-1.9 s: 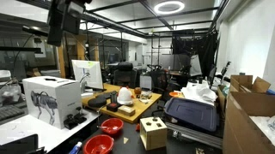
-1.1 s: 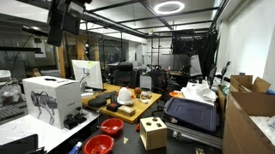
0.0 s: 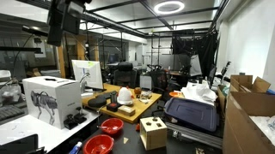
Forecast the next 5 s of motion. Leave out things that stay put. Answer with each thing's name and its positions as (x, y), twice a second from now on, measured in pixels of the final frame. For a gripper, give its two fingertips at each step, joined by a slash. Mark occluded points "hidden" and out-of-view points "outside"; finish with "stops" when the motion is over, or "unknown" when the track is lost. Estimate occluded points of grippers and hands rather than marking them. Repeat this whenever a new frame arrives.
gripper: (70, 34)/(54, 45) (71, 36)/(55, 46) (100, 52)/(80, 55) (122, 65)/(103, 63) (123, 71)/(108, 68) (122, 74)/(109, 71) (122, 82)/(111, 79) (120, 91)/(110, 87) (117, 94)/(109, 89) (114, 97)/(107, 92) (114, 101)/(109, 96)

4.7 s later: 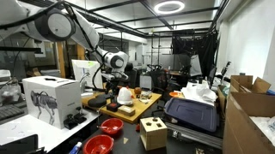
gripper: (113, 99)/(107, 94) (114, 102)/(110, 97) (118, 103)/(114, 99) (124, 107)/(119, 102) (136, 115)/(127, 110) (138, 121)/(126, 116) (129, 133)/(118, 126) (122, 146)/(113, 135) outside/(119, 142) (125, 152)/(121, 140) (124, 147)/(120, 135)

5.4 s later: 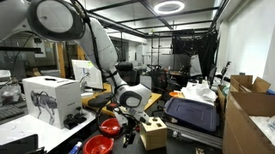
gripper: (124, 147)/(120, 135) (124, 147)/(120, 135) (126, 150)/(121, 138) outside/(128, 147) outside/(131, 152) outside outside outside outside outside outside

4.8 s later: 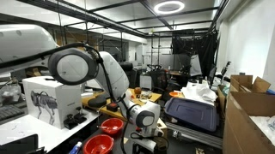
metal utensil with dark handle: hidden hidden hidden hidden hidden (121, 149) (115, 148) (108, 146) (107, 141) (103, 140) (100, 140)
gripper: outside outside outside outside (137, 151)/(134, 150) (129, 139)/(126, 139) (124, 135)/(120, 135) (120, 131)/(117, 131) (119, 125)/(115, 125) (118, 122)/(114, 122) (112, 124)/(109, 124)

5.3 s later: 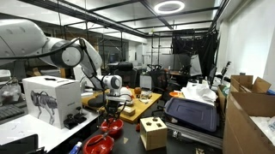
metal utensil with dark handle: (98, 140) (96, 144) (91, 147) (91, 147) (95, 145) (94, 146) (89, 148) (86, 149) (86, 149) (84, 149) (79, 150)
red bowl: (98, 146) (98, 146) (98, 146) (98, 146) (98, 146) (98, 146) (97, 145) (96, 145) (96, 145) (95, 144) (90, 143)
gripper: (110, 125)/(107, 125) (108, 130)/(105, 130) (103, 135)/(100, 134) (103, 135)/(100, 134) (107, 133)/(104, 132) (106, 134)/(103, 133) (103, 135)/(98, 133) (106, 134)/(95, 129) (111, 132)/(99, 127) (121, 129)/(110, 124) (132, 124)/(122, 120)

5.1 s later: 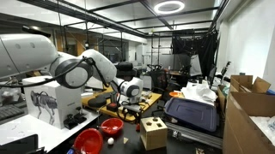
gripper: (135, 123)/(125, 119) (142, 122)/(133, 118) (137, 126)/(128, 121) (132, 128)/(122, 123) (129, 129)/(121, 122) (134, 124)/(129, 115) (134, 121)/(131, 112) (116, 121)/(117, 113) (112, 126)/(116, 118) (120, 124)/(123, 115) (119, 124)/(123, 116)

